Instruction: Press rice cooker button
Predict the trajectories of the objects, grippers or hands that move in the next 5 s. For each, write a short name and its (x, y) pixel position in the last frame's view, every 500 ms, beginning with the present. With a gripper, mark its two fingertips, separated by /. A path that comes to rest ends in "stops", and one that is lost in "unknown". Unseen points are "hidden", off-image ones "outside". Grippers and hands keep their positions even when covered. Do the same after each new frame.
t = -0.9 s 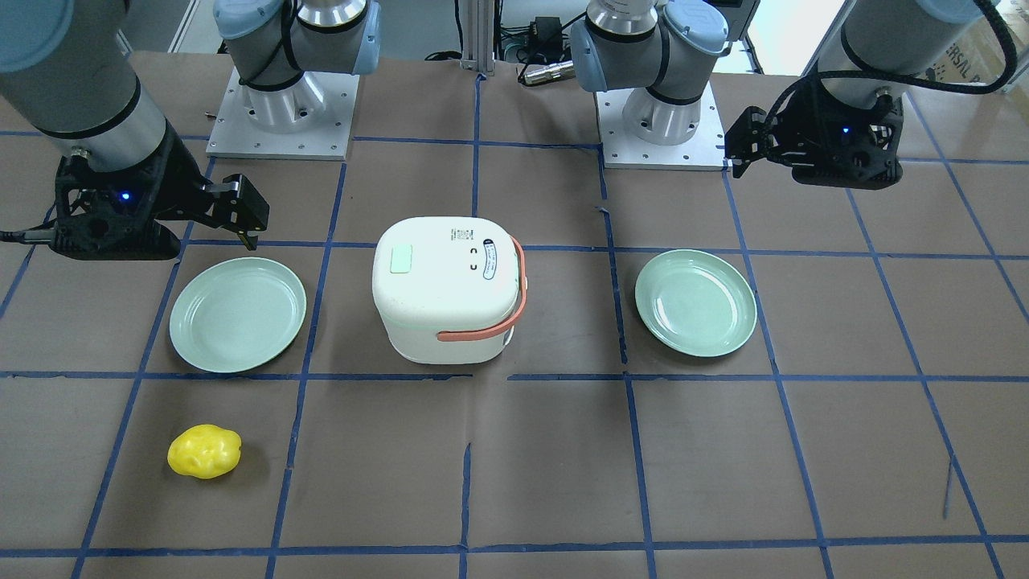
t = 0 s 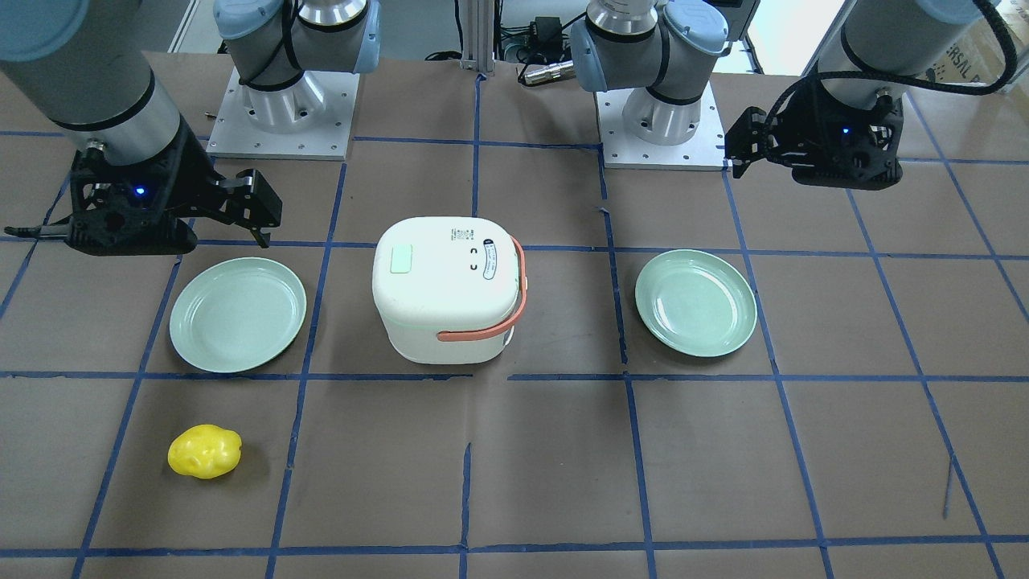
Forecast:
white rice cooker lid: (445, 270) (445, 270) (445, 270) (445, 270) (445, 270) (445, 270) (445, 270) (446, 269) (446, 266) (447, 263) (491, 238)
robot's right gripper: (261, 242)/(177, 242) (336, 238)/(257, 239) (388, 249)/(360, 250) (389, 261)/(383, 261) (397, 260)/(392, 260) (398, 259)/(393, 259) (399, 259)/(394, 259) (399, 259)/(395, 259) (399, 260)/(396, 260) (400, 260)/(392, 260) (409, 254)/(355, 253)

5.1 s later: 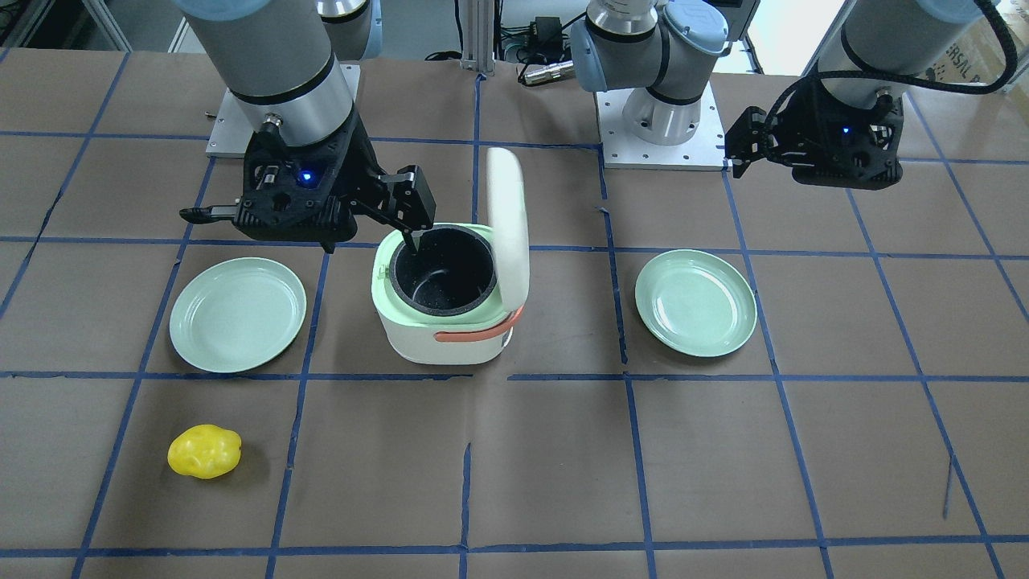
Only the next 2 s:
robot's right gripper: (406, 251)/(339, 249) (373, 257)/(290, 255) (314, 268)/(230, 268) (301, 267)/(218, 266) (301, 267)/(218, 266)

